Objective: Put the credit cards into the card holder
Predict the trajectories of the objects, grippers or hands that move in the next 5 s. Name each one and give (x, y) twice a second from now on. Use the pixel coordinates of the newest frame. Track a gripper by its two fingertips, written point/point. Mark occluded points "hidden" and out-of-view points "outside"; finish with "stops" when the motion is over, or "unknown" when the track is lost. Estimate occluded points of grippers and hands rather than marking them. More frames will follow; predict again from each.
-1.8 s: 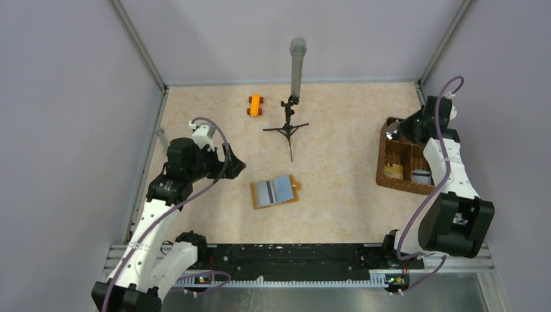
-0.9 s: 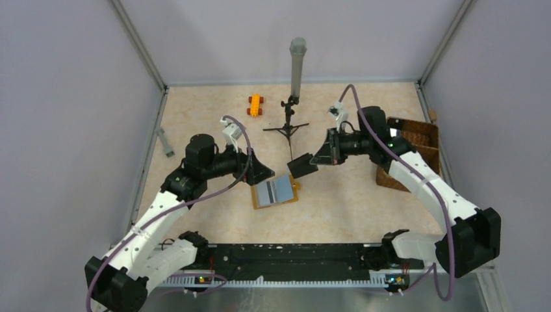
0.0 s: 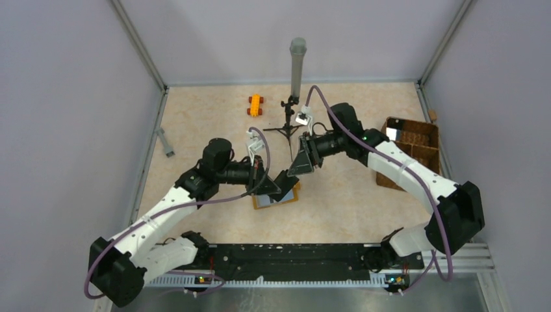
black credit card: (283, 185) (278, 172) (277, 172) (276, 172) (276, 172) (279, 170) (282, 168) (286, 179) (283, 187) (279, 182) (281, 181)
black credit card: hidden hidden hidden hidden hidden (281, 190) (305, 240) stops
robot's left gripper: (281, 189)/(281, 189) (276, 179)/(276, 179) (277, 177)/(277, 177) (276, 177)/(276, 177) (277, 178)/(277, 178) (276, 179)/(277, 179) (274, 178)/(276, 181) (269, 177)/(280, 184) (280, 184)/(280, 184) (276, 178)/(276, 178) (256, 184)/(271, 180)
robot's right gripper: (288, 173)/(291, 170) (294, 165)/(296, 162) (291, 161)/(291, 159) (289, 161)/(290, 160) (288, 160)/(288, 160) (291, 154)/(291, 154) (294, 154)/(294, 154) (293, 170)/(293, 170) (289, 172)/(289, 171) (282, 181)/(283, 179) (281, 181)/(281, 181)

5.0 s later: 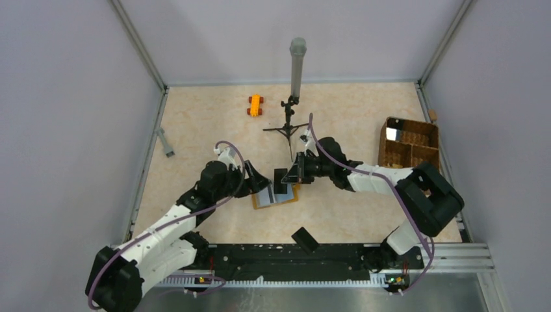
black credit card: (281, 181) (281, 183) (281, 184) (279, 184) (277, 187) (276, 188) (277, 182) (271, 183) (261, 205) (252, 217) (251, 218)
robot's left gripper: (255, 185)/(270, 181) (247, 193)/(258, 188) (247, 196)/(256, 192) (247, 196)/(256, 193) (249, 196)/(256, 193) (243, 194)/(254, 190) (251, 181)/(266, 179) (269, 184)/(270, 184) (265, 186)/(265, 186) (254, 192)/(260, 190) (236, 204)/(249, 199)
robot's right gripper: (282, 181)/(282, 181) (283, 186)/(283, 186) (282, 183)/(282, 183) (280, 186)/(280, 186) (278, 190)/(278, 190) (279, 189)/(279, 189) (280, 181)/(280, 181) (274, 181)/(274, 181) (282, 181)/(290, 181) (282, 194)/(291, 193) (270, 195)/(277, 193)

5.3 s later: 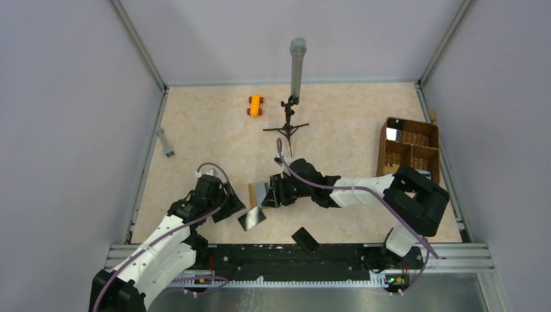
black credit card: (251, 218) (251, 218) (252, 218) (255, 214) (265, 199) (274, 204) (276, 210) (273, 198) (264, 188) stops
robot's left gripper: (231, 212)/(244, 205) (235, 221)/(245, 213) (241, 223)/(249, 215) (242, 223)/(250, 215) (237, 214)/(253, 202) (258, 191)/(270, 194) (269, 205)/(272, 209) (274, 203)/(274, 203) (264, 189)/(264, 189) stops
robot's right gripper: (263, 204)/(269, 202) (262, 209)/(268, 207) (260, 211)/(266, 210) (258, 213)/(260, 213) (264, 202)/(264, 202) (278, 195)/(278, 195) (281, 203)/(281, 203) (283, 193)/(286, 189) (293, 185)/(298, 185) (288, 195)/(292, 195) (290, 195)/(290, 195)

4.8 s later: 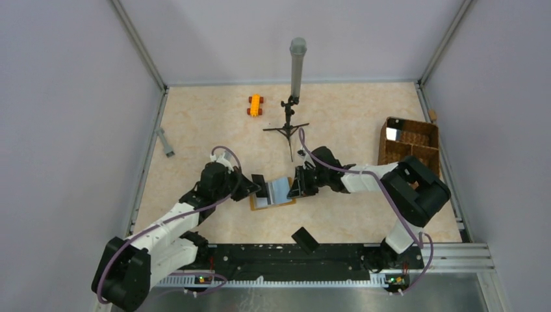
black credit card: (259, 185) (264, 187) (266, 192) stops
robot's left gripper: (260, 187)/(260, 187) (265, 188)/(265, 188) (266, 192)/(266, 192) (267, 196)/(267, 196) (269, 197)/(269, 197) (270, 195)/(270, 195) (268, 192)/(268, 192) (270, 192)/(270, 192) (265, 190)/(270, 187) (260, 190)/(268, 185) (262, 191)/(264, 190)

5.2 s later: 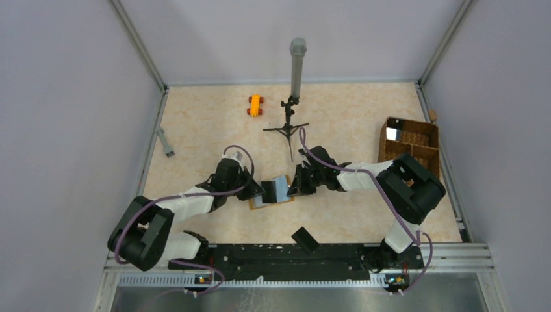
robot's left gripper: (263, 191)/(264, 191) (264, 189)/(264, 189) (264, 189)/(264, 189) (268, 190)/(270, 189) (266, 190)/(275, 186) (270, 189)/(282, 183) (270, 189)/(285, 182) (267, 191)/(284, 184) (268, 191)/(286, 184) stops

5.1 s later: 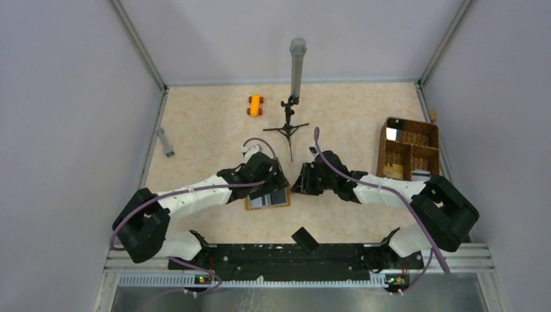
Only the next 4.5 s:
tan card holder: (268, 195) (268, 194) (268, 194) (268, 194) (271, 194) (274, 193) (277, 194) (276, 194) (278, 192) (281, 189)
robot's left gripper: (266, 191)/(287, 183) (233, 193)/(254, 184) (241, 199)/(257, 189) (248, 200)/(257, 193) (255, 186)/(263, 182) (273, 189)/(279, 185) (255, 183)/(264, 179) (249, 195)/(257, 189) (266, 197)/(273, 192) (278, 194)/(279, 194)

